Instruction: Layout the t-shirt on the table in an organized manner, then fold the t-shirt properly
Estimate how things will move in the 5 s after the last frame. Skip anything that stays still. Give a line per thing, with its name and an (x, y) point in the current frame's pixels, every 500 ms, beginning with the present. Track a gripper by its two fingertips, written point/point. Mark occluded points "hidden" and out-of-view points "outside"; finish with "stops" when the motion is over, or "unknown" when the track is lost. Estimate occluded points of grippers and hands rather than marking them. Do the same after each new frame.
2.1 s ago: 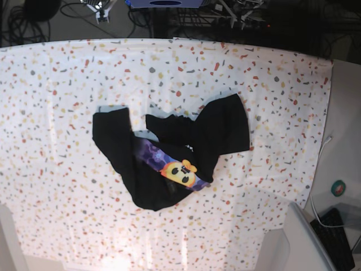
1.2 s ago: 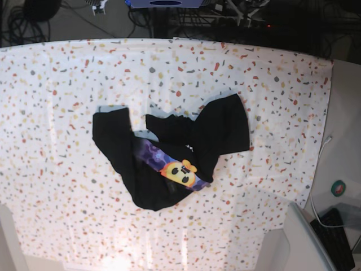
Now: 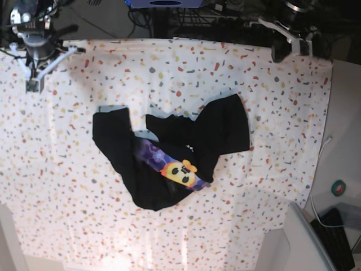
black printed t-shirt: (171, 150) (171, 150) (171, 149) (170, 149) (159, 155) (138, 151) (118, 150) (134, 143) (168, 139) (178, 141) (178, 140)
robot's left gripper: (280, 61)/(279, 60) (288, 116)/(288, 116) (257, 120)/(249, 122) (263, 85)/(263, 85) (262, 89)/(262, 89) (275, 94)/(250, 97) (218, 113)/(190, 108) (179, 121)/(178, 121) (244, 111)/(243, 111) (253, 108)/(233, 106) (245, 102)/(244, 102)
robot's right gripper: (48, 73)/(48, 73) (98, 171)/(75, 169) (109, 166)/(87, 164) (96, 137)/(88, 137) (42, 159)/(42, 159) (25, 160)/(25, 160) outside outside (41, 146)/(40, 145) (51, 141)/(50, 141) (50, 124)/(49, 124)

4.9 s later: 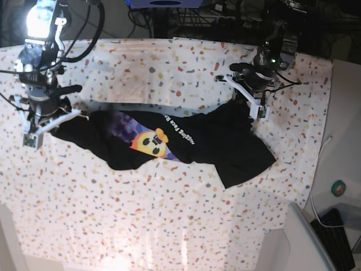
black printed t-shirt: (178, 140) (180, 138) (189, 165) (183, 166) (177, 167) (172, 165) (175, 148) (187, 139) (196, 134) (199, 138) (199, 136)
robot's left gripper: (236, 102)/(236, 102) (283, 151)/(282, 151) (271, 122)/(271, 122) (276, 104)/(276, 105) (281, 110)/(280, 110) (264, 177)/(264, 178) (239, 84)/(238, 84) (242, 66)/(241, 66) (241, 66)/(241, 66) (282, 77)/(281, 77) (290, 81)/(289, 81)
robot's right gripper: (50, 136)/(50, 135) (50, 168)/(49, 168) (80, 222)/(80, 222) (51, 200)/(50, 200) (31, 135)/(30, 135) (37, 226)/(37, 225) (50, 193)/(37, 185) (83, 179)/(64, 177) (86, 163)/(68, 163) (77, 166)/(76, 166) (76, 205)/(75, 205)

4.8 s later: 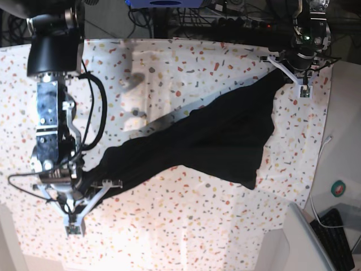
black printed t-shirt: (200, 140) (198, 131) (197, 128) (197, 128) (194, 136) (187, 151) (174, 174) (170, 181) (170, 180) (164, 174) (156, 166)
robot's left gripper: (290, 81)/(289, 81) (286, 76)/(275, 75) (304, 132)/(274, 136) (285, 158)/(258, 163) (258, 162)/(257, 162) (284, 188)/(283, 188) (269, 242)/(269, 242) (264, 268)/(264, 268) outside outside outside
robot's right gripper: (84, 201)/(83, 201) (75, 178)/(74, 178) (75, 165)/(75, 165) (76, 161)/(75, 161) (77, 158)/(76, 158) (76, 150)/(75, 150) (57, 234)/(56, 234) (81, 199)/(59, 196) (129, 134)/(129, 134) (144, 134)/(143, 135) (139, 117)/(139, 117)

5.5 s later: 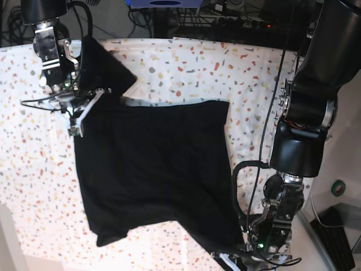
black printed t-shirt: (148, 157) (147, 153) (147, 151) (147, 151) (147, 151) (147, 151) (147, 151) (147, 151) (166, 147) (174, 140) (177, 138)
robot's left gripper: outside (260, 256)/(256, 256) (291, 254)/(255, 262) (195, 166)/(163, 144) (191, 137)/(167, 110) (192, 133)/(168, 107) (204, 142)/(183, 122) (194, 132)/(193, 131) (275, 104)/(275, 104) (288, 80)/(287, 80) (286, 80)/(286, 81)
robot's right gripper: (81, 109)/(80, 109) (75, 109)/(74, 109) (75, 108)/(75, 108) (75, 108)/(74, 108) (75, 108)/(74, 108) (75, 108)/(75, 108) (75, 108)/(74, 108) (75, 108)/(74, 108) (75, 108)/(74, 108) (81, 106)/(74, 106) (83, 106)/(64, 104)

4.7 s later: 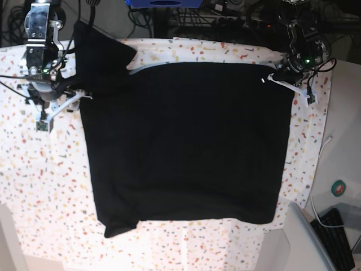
black printed t-shirt: (177, 138) (177, 138) (168, 140) (133, 172) (85, 255) (127, 198) (130, 175) (134, 164) (146, 165) (150, 163) (150, 163)
robot's left gripper: (287, 80)/(286, 81) (287, 80)/(286, 80) (290, 88)/(290, 88) (236, 192)/(236, 192) outside (231, 184)/(231, 184) (229, 122)/(228, 122) (247, 109)/(247, 109) (266, 102)/(265, 102) stops
robot's right gripper: (70, 114)/(50, 110) (88, 105)/(74, 105) (66, 112)/(65, 112) (35, 175)/(34, 175) outside (39, 166)/(38, 166) (39, 142)/(38, 142) (41, 133)/(40, 133) (66, 143)/(64, 143) (27, 148)/(11, 142) (33, 107)/(20, 98)

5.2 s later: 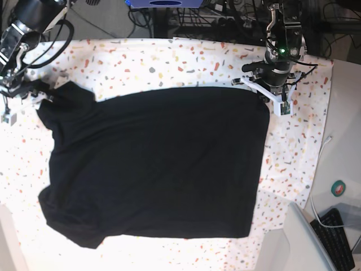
black printed t-shirt: (150, 163) (149, 160) (150, 152) (147, 162) (158, 145) (161, 136) (161, 134) (149, 152) (119, 190) (84, 234) (62, 261)
robot's left gripper: (264, 101)/(263, 101) (264, 100)/(264, 100) (266, 91)/(265, 91) (278, 105)/(277, 106) (286, 90)/(285, 90) (291, 77)/(290, 77) (284, 69)/(284, 69) (273, 79)/(273, 79) (241, 262)/(240, 262) outside (237, 225)/(236, 225)
robot's right gripper: (39, 107)/(25, 100) (45, 102)/(35, 97) (34, 87)/(33, 87) (15, 126)/(14, 126) (52, 73)/(52, 73) (43, 84)/(42, 84) (45, 73)/(44, 73) (23, 99)/(22, 99) outside outside (17, 199)/(16, 198)

